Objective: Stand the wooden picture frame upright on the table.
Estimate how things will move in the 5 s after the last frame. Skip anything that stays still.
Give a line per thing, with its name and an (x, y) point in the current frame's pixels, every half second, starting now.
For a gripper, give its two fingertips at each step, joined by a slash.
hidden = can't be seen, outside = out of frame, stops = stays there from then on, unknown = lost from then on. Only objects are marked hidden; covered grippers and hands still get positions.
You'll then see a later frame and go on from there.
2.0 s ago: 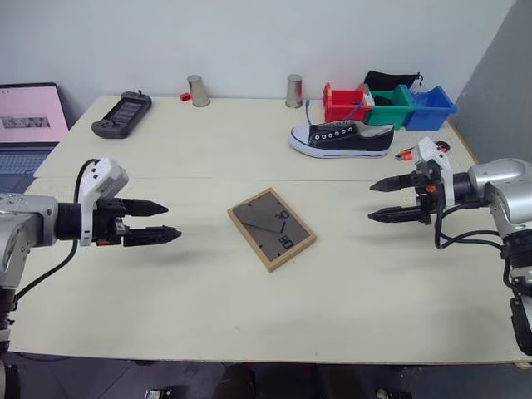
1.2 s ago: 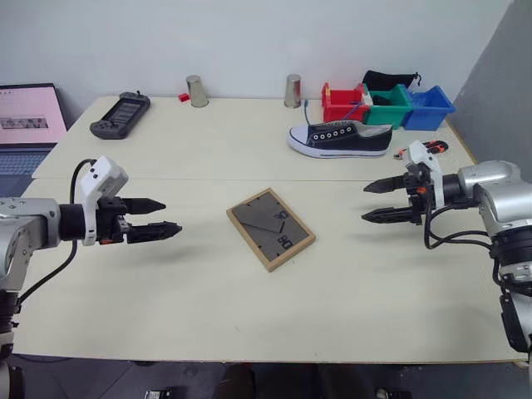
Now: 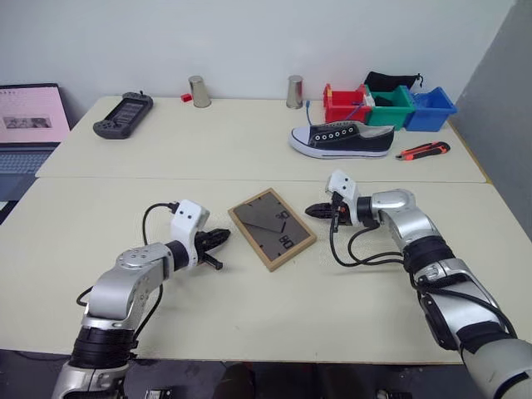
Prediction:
wooden picture frame: (271, 229) (276, 229) (289, 234) (298, 237) (308, 238) stops
left gripper: (229, 231)/(231, 234) (244, 229)/(246, 231) (257, 233)/(258, 235) (267, 232)/(268, 235) (277, 230)/(278, 233) (282, 229)/(283, 231) (282, 229)/(283, 231) (233, 229)/(234, 232) (228, 219)/(234, 224) (245, 233)/(250, 233) (262, 248)/(268, 246)
right gripper: (305, 209)/(305, 212) (303, 219)/(303, 221) (316, 228)/(316, 230) (326, 235)/(326, 237) (336, 237)/(336, 239) (340, 239)/(340, 241) (340, 239)/(340, 241) (362, 226)/(362, 229) (367, 223)/(366, 238) (362, 237)/(361, 242) (347, 243)/(347, 247)

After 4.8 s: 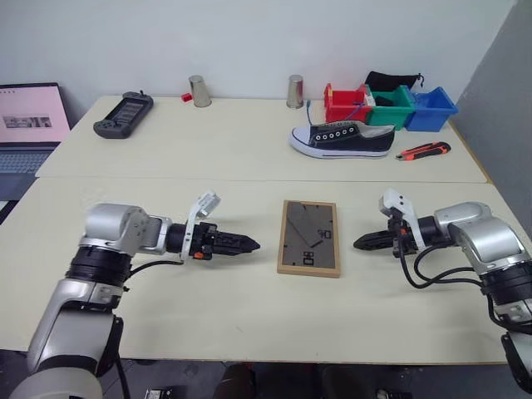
wooden picture frame: (309, 238) (304, 235) (299, 233) (300, 234) (303, 231) (307, 229) (302, 221) (296, 217) stops
left gripper: (255, 247)/(261, 246) (272, 249)/(279, 247) (284, 250)/(292, 248) (287, 249)/(293, 245) (293, 249)/(300, 245) (292, 250)/(299, 246) (285, 247)/(291, 243) stops
right gripper: (353, 243)/(353, 246) (337, 244)/(337, 248) (325, 245)/(325, 248) (331, 250)/(332, 254) (328, 245)/(328, 248) (331, 245)/(331, 248) (348, 234)/(348, 238) (340, 215)/(338, 222) (309, 196)/(306, 209) (296, 192)/(291, 207) (300, 193)/(294, 205)

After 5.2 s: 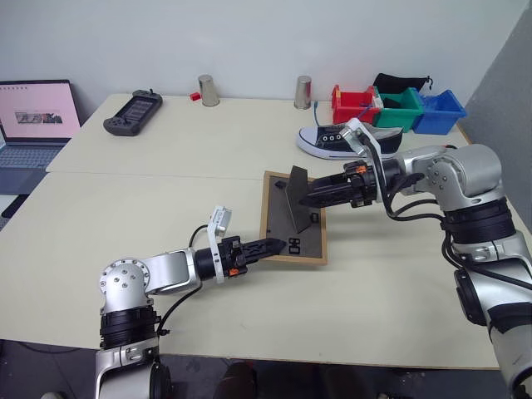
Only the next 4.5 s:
wooden picture frame: (294, 217) (288, 209) (286, 205) (293, 207) (295, 202) (292, 204) (300, 200) (320, 175) (293, 158) (283, 190)
left gripper: (280, 247)/(287, 244) (274, 241)/(281, 237) (271, 234)/(278, 229) (277, 237)/(284, 232) (279, 231)/(286, 226) (276, 228)/(283, 223) (258, 217)/(265, 208) (226, 201)/(242, 205) (209, 189)/(229, 202) (202, 195)/(221, 209)
right gripper: (303, 192)/(298, 202) (362, 199)/(358, 215) (350, 212)/(354, 238) (321, 208)/(324, 230) (315, 212)/(320, 230) (309, 219)/(316, 231) (317, 213)/(323, 227) (334, 182)/(334, 199) (314, 153)/(308, 158) (306, 170)/(300, 179)

